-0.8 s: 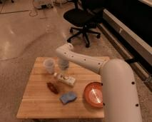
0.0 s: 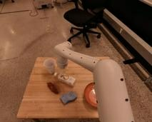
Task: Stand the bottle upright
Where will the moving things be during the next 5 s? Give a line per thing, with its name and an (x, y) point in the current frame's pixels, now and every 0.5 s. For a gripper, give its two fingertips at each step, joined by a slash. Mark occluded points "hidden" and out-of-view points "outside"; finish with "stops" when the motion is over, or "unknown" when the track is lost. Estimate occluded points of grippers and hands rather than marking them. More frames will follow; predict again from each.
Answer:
white labeled plastic bottle: (66, 80) (66, 79) (66, 79) (67, 79) (67, 78) (67, 78) (67, 78) stops
robot's right gripper: (63, 78)/(56, 69) (62, 79)/(55, 69) (63, 82)/(57, 72) (63, 84)/(61, 74) (63, 81)/(62, 78) (64, 83)/(62, 76) stops

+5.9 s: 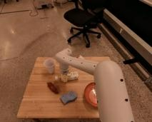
white labeled plastic bottle: (68, 77) (69, 75) (69, 74) (70, 72) (71, 71) (71, 69) (72, 68) (73, 67) (73, 66) (74, 66) (74, 66)
robot's right gripper: (63, 78)/(63, 77) (64, 74)/(64, 74) (65, 71)/(65, 70) (66, 68)/(65, 68) (65, 70)/(65, 65) (67, 69)/(66, 65) (64, 69)/(64, 64) (66, 69)/(65, 64) (66, 69)/(66, 64) (69, 68)/(68, 64) (68, 68)/(68, 63)

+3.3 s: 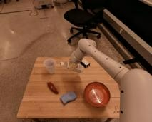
white labeled plastic bottle: (72, 67) (73, 67) (73, 66) (74, 66) (74, 65) (75, 65) (75, 65) (76, 64) (76, 64) (77, 64) (77, 63)
robot's right gripper: (67, 69)/(67, 65) (66, 69)/(65, 65) (67, 68)/(66, 64) (68, 68)/(68, 64) (69, 69)/(69, 64) (70, 68)/(69, 64) (71, 67)/(71, 63) (70, 66)/(70, 62) (70, 66)/(70, 62) (70, 65)/(70, 61) (71, 64)/(71, 60)

